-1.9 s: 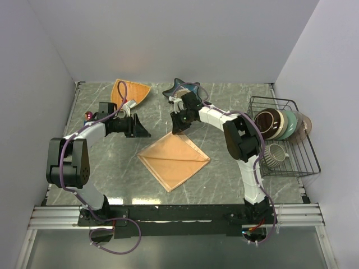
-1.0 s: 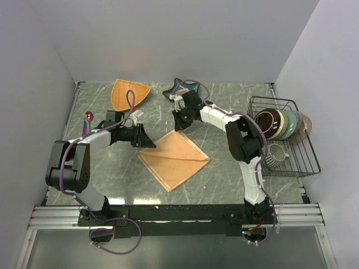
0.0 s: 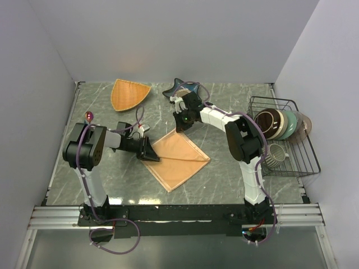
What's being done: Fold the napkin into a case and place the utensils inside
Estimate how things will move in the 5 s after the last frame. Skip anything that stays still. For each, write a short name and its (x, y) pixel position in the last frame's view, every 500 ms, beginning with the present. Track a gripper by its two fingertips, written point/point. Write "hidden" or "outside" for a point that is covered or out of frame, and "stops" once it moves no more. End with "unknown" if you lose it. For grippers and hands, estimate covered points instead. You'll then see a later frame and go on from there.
robot's left gripper: (159, 160)/(160, 159) (161, 155)/(164, 153) (159, 156)/(162, 151) (159, 156)/(162, 151) (159, 156)/(162, 151) (159, 156)/(162, 151) (158, 153)/(161, 149) (146, 130)/(149, 132) (129, 148)/(137, 154) (123, 145)/(133, 151) (127, 148)/(136, 151)
robot's right gripper: (177, 132)/(177, 132) (177, 132)/(177, 132) (174, 133)/(179, 131) (171, 143)/(179, 145) (170, 148)/(177, 156) (183, 155)/(189, 162) (186, 153)/(193, 158) (209, 134)/(216, 127) (206, 147)/(218, 140) (200, 150)/(211, 148) (193, 164)/(204, 163)

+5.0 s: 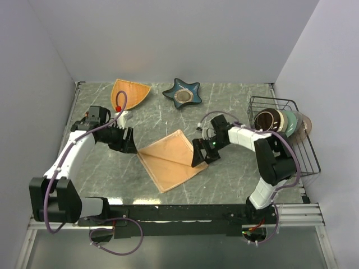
peach cloth napkin: (172, 160) (164, 164) (163, 165) (163, 165) (163, 165) (164, 166) (163, 164) (162, 164) (161, 166) stops
robot's left gripper: (128, 149)/(137, 152) (135, 137)/(142, 138) (137, 131)/(141, 133) (141, 138)/(144, 139) (142, 142)/(145, 143) (143, 144)/(144, 144) (144, 138)/(144, 138) (144, 138)/(144, 138) (144, 132)/(148, 137) (169, 133)/(171, 139) (174, 139)/(175, 143)
robot's right gripper: (192, 166)/(203, 164) (180, 190)/(189, 185) (194, 157)/(204, 153) (188, 137)/(197, 135) (182, 134)/(189, 132) (180, 135)/(187, 133) (178, 135)/(184, 134) (178, 142)/(181, 142) (182, 144)/(182, 144) stops

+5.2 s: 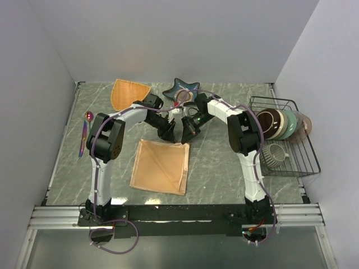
robot's left gripper: (175, 140)/(176, 142) (175, 143)/(175, 143) (175, 141)/(176, 145) (176, 144)/(176, 144) (176, 144)/(176, 144) (176, 142)/(176, 144) (152, 128)/(154, 134) (152, 135)/(154, 139) (156, 136)/(156, 142) (152, 140)/(152, 143) (148, 144)/(148, 145)

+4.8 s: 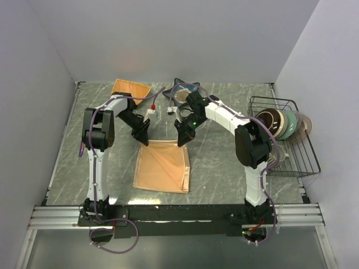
peach cloth napkin: (162, 166) (163, 167) (164, 166) (171, 132) (175, 121) (175, 137) (173, 140) (171, 129) (175, 129) (174, 110) (174, 145)
robot's left gripper: (148, 143)/(148, 145) (147, 144)/(147, 147) (146, 146)/(146, 146) (149, 118)/(149, 118) (152, 114)/(152, 114) (152, 156)/(152, 156) (152, 163)/(152, 163) (151, 110)/(151, 110) (151, 113)/(151, 113) (150, 99)/(150, 99) (149, 165)/(149, 165)
robot's right gripper: (178, 146)/(178, 146) (179, 146)/(179, 146) (179, 145)/(179, 145) (191, 118)/(191, 118) (196, 108)/(196, 108) (194, 159)/(194, 159) (193, 161)/(193, 161) (197, 112)/(197, 112) (197, 114)/(197, 114) (196, 98)/(196, 98) (191, 167)/(191, 167)

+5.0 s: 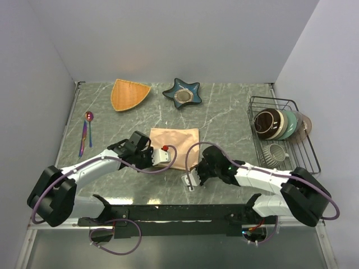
peach cloth napkin: (174, 149) (172, 151) (171, 154) (172, 155) (171, 155) (170, 156) (170, 156) (170, 156) (170, 156) stops
robot's left gripper: (150, 165)/(150, 165) (150, 171)/(150, 171) (148, 155)/(150, 166) (149, 157)/(150, 158) (151, 172)/(151, 173) (148, 169)/(149, 175) (137, 128)/(144, 130) (141, 133)/(146, 133) (146, 136)/(149, 136) (143, 136)/(149, 135) (129, 127)/(137, 127)
robot's right gripper: (191, 169)/(191, 169) (190, 171)/(190, 171) (194, 169)/(192, 151) (189, 147)/(192, 143) (189, 160)/(191, 158) (190, 165)/(194, 164) (191, 127)/(199, 127) (189, 133)/(197, 133) (190, 133)/(192, 134) (187, 135)/(187, 135) (184, 145)/(184, 145)

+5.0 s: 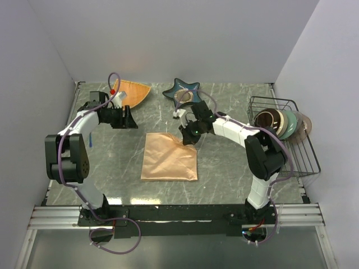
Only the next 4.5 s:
peach cloth napkin: (168, 159) (169, 162) (171, 164) (171, 166) (171, 167) (171, 167) (171, 168) stops
robot's left gripper: (130, 127)/(138, 127) (127, 131)/(135, 130) (128, 131)/(135, 134) (156, 127)/(158, 137) (166, 136)/(165, 144) (164, 142)/(163, 146) (162, 147)/(162, 147) (158, 157)/(158, 157) (157, 159)/(157, 160) (156, 161)/(156, 162)
robot's right gripper: (184, 144)/(184, 144) (187, 155)/(187, 155) (193, 161)/(193, 161) (194, 162)/(194, 162) (195, 163)/(195, 163) (195, 163)/(195, 163) (195, 163)/(195, 163) (195, 169)/(195, 169) (196, 167)/(195, 165) (203, 159)/(204, 148)

